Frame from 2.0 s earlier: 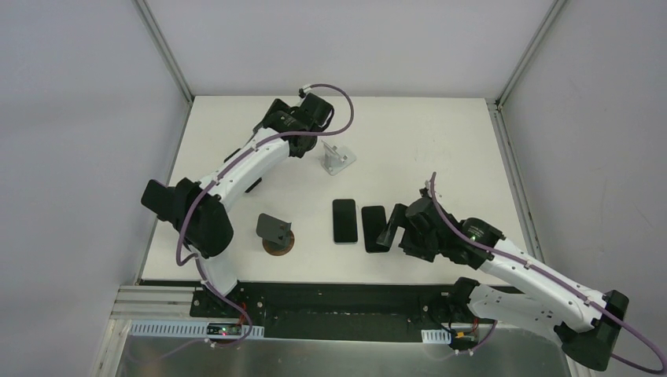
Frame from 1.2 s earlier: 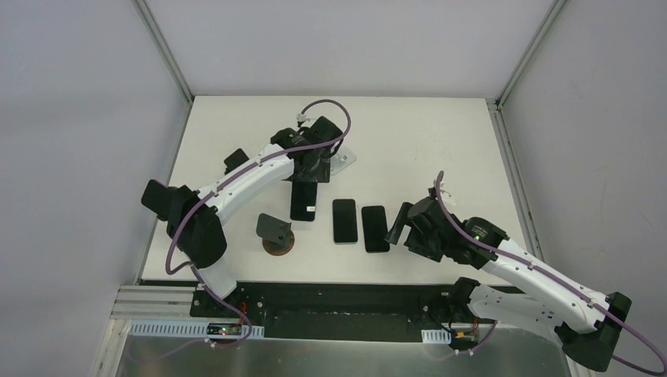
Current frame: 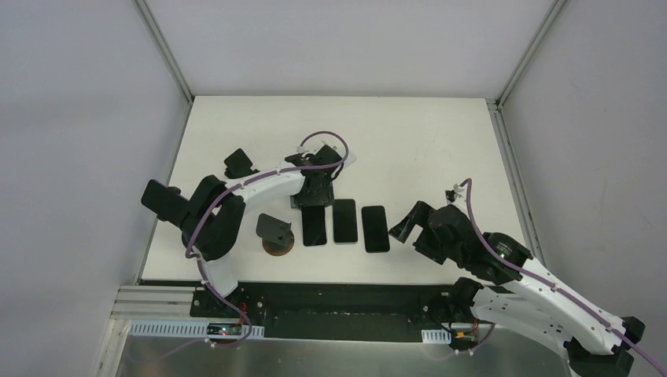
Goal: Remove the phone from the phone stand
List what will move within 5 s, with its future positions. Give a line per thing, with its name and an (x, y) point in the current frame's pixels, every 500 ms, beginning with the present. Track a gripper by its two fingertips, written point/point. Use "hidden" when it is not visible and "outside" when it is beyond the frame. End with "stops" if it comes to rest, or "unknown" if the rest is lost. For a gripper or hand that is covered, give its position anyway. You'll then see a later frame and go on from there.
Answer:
robot's left gripper: (303, 206)/(324, 204) (304, 208)/(325, 207) (308, 207)/(329, 205) (304, 207)/(332, 205) (307, 194)/(337, 191) (299, 175)/(331, 174) (266, 175)/(302, 174) (220, 190)/(257, 183) (185, 204)/(219, 184) (170, 209)/(201, 182) (159, 207)/(186, 176)

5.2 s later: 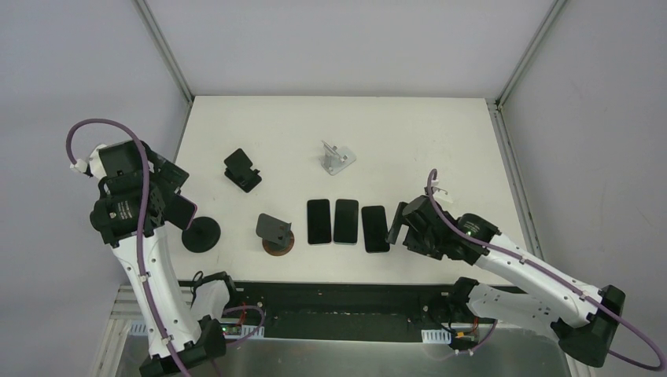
purple phone: (169, 204) (169, 204) (169, 204) (169, 204) (169, 204) (170, 204) (176, 201) (191, 195) (209, 189) (235, 182) (264, 179)
black round-base phone stand: (193, 224) (193, 224) (193, 224) (193, 224) (193, 224) (193, 224) (196, 221) (206, 213) (223, 205) (248, 201) (274, 198)
robot's left gripper: (151, 210)/(176, 178) (136, 220)/(155, 184) (136, 210)/(156, 176) (139, 212)/(155, 179) (145, 208)/(160, 176) (152, 203)/(165, 172) (162, 199)/(171, 175) (171, 194)/(179, 170) (196, 183)/(204, 161) (232, 174)/(241, 154) (257, 172)/(267, 152)
robot's right gripper: (388, 237)/(418, 247) (383, 238)/(414, 247) (381, 241)/(412, 249) (379, 242)/(410, 251) (376, 244)/(408, 252) (375, 245)/(406, 253) (373, 244)/(404, 253) stops

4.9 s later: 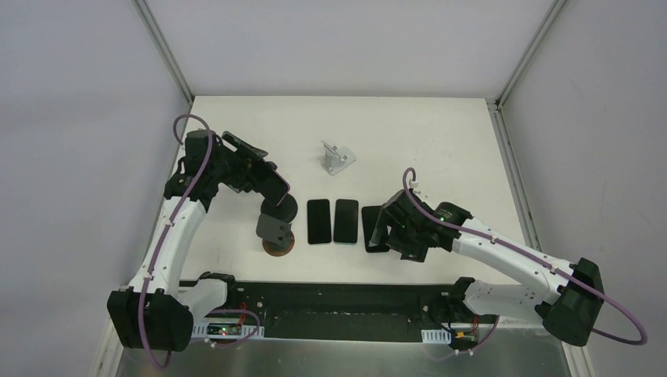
robot's left gripper: (255, 173)/(265, 153) (255, 174)/(263, 152) (249, 179)/(254, 156) (246, 187)/(254, 157) (238, 178)/(251, 149) (217, 172)/(237, 147) (218, 212)/(240, 190) (216, 241)/(238, 218) (226, 254)/(245, 229) stops
robot's right gripper: (371, 244)/(401, 255) (371, 244)/(401, 256) (371, 244)/(401, 256) (371, 244)/(401, 256) (370, 242)/(400, 253) (366, 230)/(396, 239) (327, 200)/(358, 189) (272, 189)/(296, 163) (269, 199)/(285, 168) (268, 198)/(279, 167) (267, 189)/(275, 165)

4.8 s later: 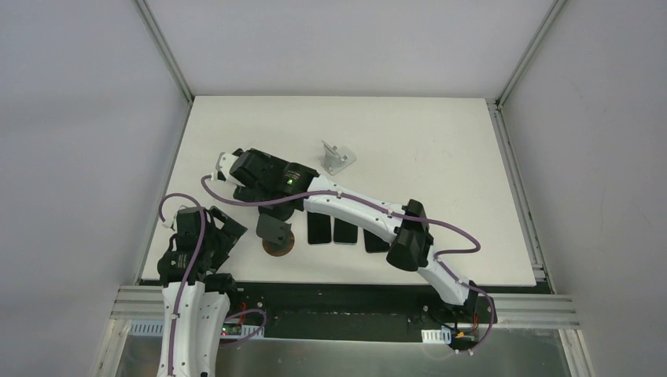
purple phone: hidden hidden hidden hidden (277, 156) (282, 157) (282, 155) (280, 156) (275, 157) (272, 151) (276, 133)
black round-base phone stand: (271, 195) (275, 193) (282, 181) (282, 177) (278, 182) (280, 183) (280, 183) (280, 182) (279, 182) (281, 175) (285, 158)
robot's left gripper: (227, 254)/(244, 228) (224, 251)/(243, 225) (219, 239)/(240, 215) (221, 237)/(242, 215) (222, 239)/(243, 217) (222, 240)/(243, 218) (223, 240)/(243, 218) (223, 240)/(243, 218) (223, 240)/(243, 218) (217, 232)/(240, 210) (223, 221)/(247, 204)
robot's right gripper: (267, 190)/(276, 166) (264, 188)/(274, 165) (270, 169)/(284, 147) (268, 166)/(283, 145) (264, 177)/(277, 156) (269, 185)/(285, 159) (268, 178)/(286, 149) (274, 188)/(289, 159) (279, 181)/(289, 158) (275, 176)/(284, 153) (284, 157)/(294, 131)

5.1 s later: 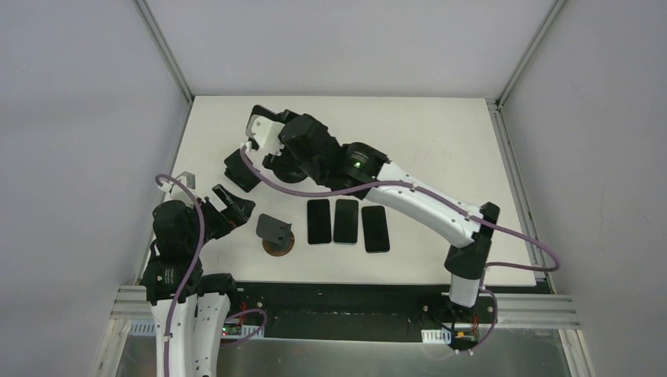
purple phone: (278, 125) (331, 147) hidden (336, 221) (343, 229) (342, 223) (341, 218) (340, 213) (339, 208) (338, 202) (337, 197)
black round-base phone stand: (287, 152) (354, 182) (381, 202) (367, 197) (365, 194) (367, 195) (369, 195) (371, 196) (372, 197) stops
robot's left gripper: (229, 214)/(253, 201) (261, 182)/(282, 196) (291, 184)/(306, 206) (292, 188)/(307, 208) (292, 187)/(308, 202) (282, 190)/(303, 198) (271, 195)/(294, 204) (258, 201)/(282, 213) (244, 209)/(270, 219) (242, 211)/(268, 220) (238, 210)/(265, 220)
robot's right gripper: (290, 152)/(302, 125) (336, 175)/(349, 147) (358, 199)/(370, 176) (363, 174)/(363, 174) (368, 179)/(369, 179) (350, 200)/(371, 202) (362, 224)/(374, 201) (363, 220)/(361, 197) (350, 219)/(346, 201) (348, 214)/(346, 205) (349, 205)/(348, 202)

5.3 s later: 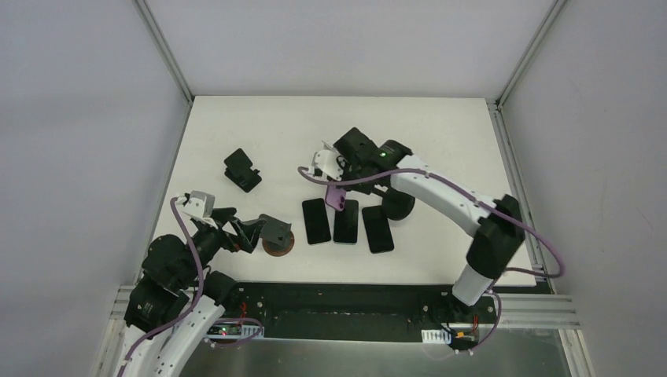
purple phone: (337, 194) (337, 193) (337, 193) (338, 193) (338, 193) (339, 193) (334, 194) (332, 197) (330, 200) stops
black round-base phone stand: (377, 199) (374, 207) (370, 216) (367, 225) (363, 233) (359, 242) (356, 247) (354, 252) (354, 256) stops
robot's left gripper: (235, 207)/(264, 217) (231, 187)/(262, 210) (276, 190)/(286, 234) (279, 166)/(295, 206) (257, 161)/(286, 177) (286, 167)/(303, 203) (314, 179)/(321, 224) (325, 174)/(331, 221) (335, 172)/(338, 220) (340, 186)/(339, 223) (341, 187)/(340, 224)
robot's right gripper: (359, 186)/(360, 183) (377, 168)/(380, 165) (369, 184)/(372, 182) (355, 206)/(357, 204) (360, 208)/(362, 207) (357, 214)/(359, 213) (352, 219)/(353, 218) (349, 223)/(351, 222) (346, 227)/(348, 226) (344, 229)/(345, 229) (346, 232)/(347, 231)

